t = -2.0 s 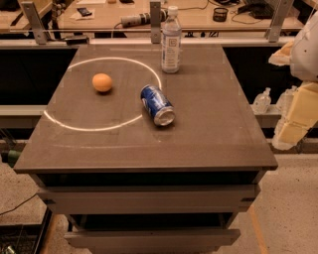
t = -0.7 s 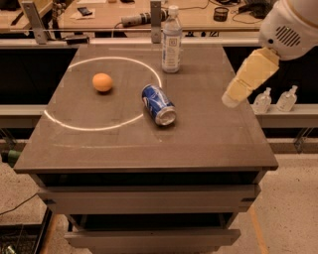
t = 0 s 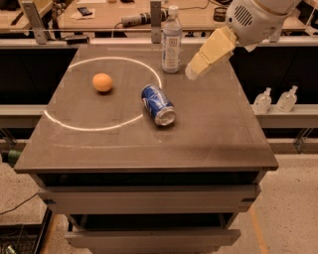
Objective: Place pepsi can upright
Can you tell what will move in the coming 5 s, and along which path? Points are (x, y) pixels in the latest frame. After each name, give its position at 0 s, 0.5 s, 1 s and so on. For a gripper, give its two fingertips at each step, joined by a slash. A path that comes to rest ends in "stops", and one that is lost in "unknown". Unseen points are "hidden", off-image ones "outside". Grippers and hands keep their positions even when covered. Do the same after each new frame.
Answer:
blue Pepsi can: (158, 105) (158, 105) (158, 105) (158, 105) (158, 105) (159, 105) (160, 105) (165, 104) (168, 103) (171, 101) (177, 90)
robot gripper with yellow fingers: (190, 76)/(248, 50) (165, 63)/(229, 46) (147, 68)/(212, 48) (137, 78)/(200, 55) (135, 91)/(196, 68) (133, 101)/(193, 79) (131, 106)/(189, 86) (145, 108)/(182, 95) (153, 108)/(178, 98) (156, 105)/(180, 95) (160, 91)/(183, 79)

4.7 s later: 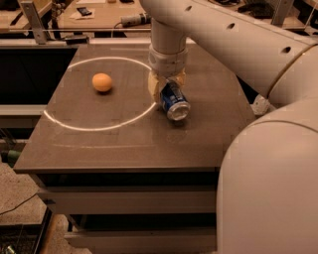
blue Pepsi can: (173, 99) (179, 85) (183, 69) (186, 52) (188, 36) (192, 39) (192, 37) (189, 37) (182, 50) (176, 67) (171, 83)
robot gripper with yellow fingers: (158, 103)/(181, 92) (161, 85)/(183, 72) (162, 66)/(181, 53) (164, 47)/(177, 32) (165, 27)/(173, 12) (169, 37)/(177, 13) (168, 37)/(176, 10) (166, 37)/(174, 10) (162, 48)/(170, 22) (159, 65)/(165, 39) (155, 81)/(161, 56)

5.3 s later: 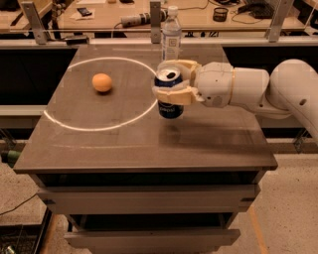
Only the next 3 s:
blue Pepsi can: (169, 93) (168, 100) (167, 104) (165, 106) (164, 107) stops
robot gripper with yellow fingers: (154, 90)/(160, 67) (152, 97)/(159, 74) (151, 101)/(157, 78) (149, 102)/(156, 80) (148, 102)/(156, 80) (147, 103)/(155, 80) (144, 105)/(154, 79)

